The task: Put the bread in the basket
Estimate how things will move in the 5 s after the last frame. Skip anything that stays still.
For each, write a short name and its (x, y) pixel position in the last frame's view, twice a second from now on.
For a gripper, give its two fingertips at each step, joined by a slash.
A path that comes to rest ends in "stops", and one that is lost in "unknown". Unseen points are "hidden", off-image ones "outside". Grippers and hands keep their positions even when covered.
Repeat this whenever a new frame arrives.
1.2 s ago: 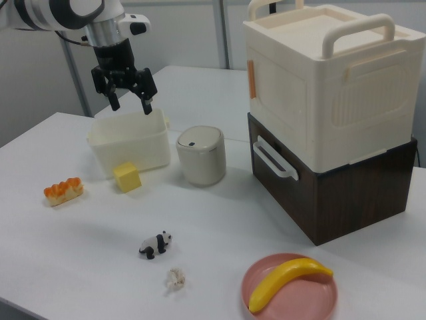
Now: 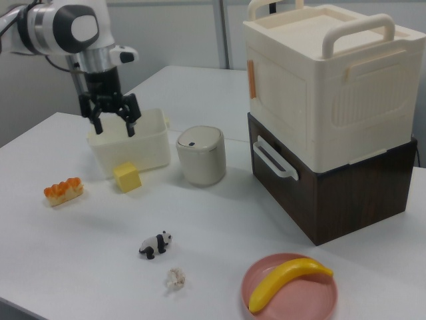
orange-topped bread: (64, 191) (64, 191) (64, 191) (64, 191) (65, 192) (68, 188) (74, 179) (80, 169) (70, 165) (53, 166) (37, 168)
gripper: (132, 136)/(103, 134) (87, 157)/(62, 153) (62, 177)/(44, 171) (65, 191)/(49, 185) (72, 191)/(55, 186) (69, 195)/(62, 194) (78, 189)/(75, 188) (84, 171)/(81, 171) (73, 165)/(70, 166) (39, 168)/(35, 169) (29, 170)/(25, 171)

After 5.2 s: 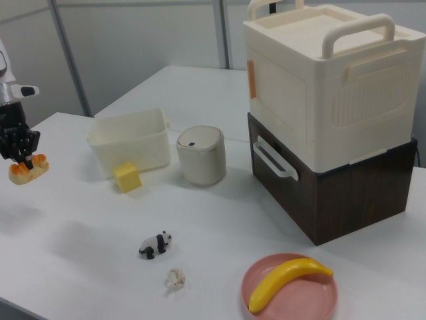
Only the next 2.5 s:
orange-topped bread: (29, 169) (46, 150) (79, 127) (112, 129) (132, 144) hidden
gripper: (29, 170)/(26, 171) (46, 152)/(42, 152) (79, 130)/(75, 130) (114, 114)/(103, 112) (141, 123)/(119, 121) (162, 134)/(138, 131)

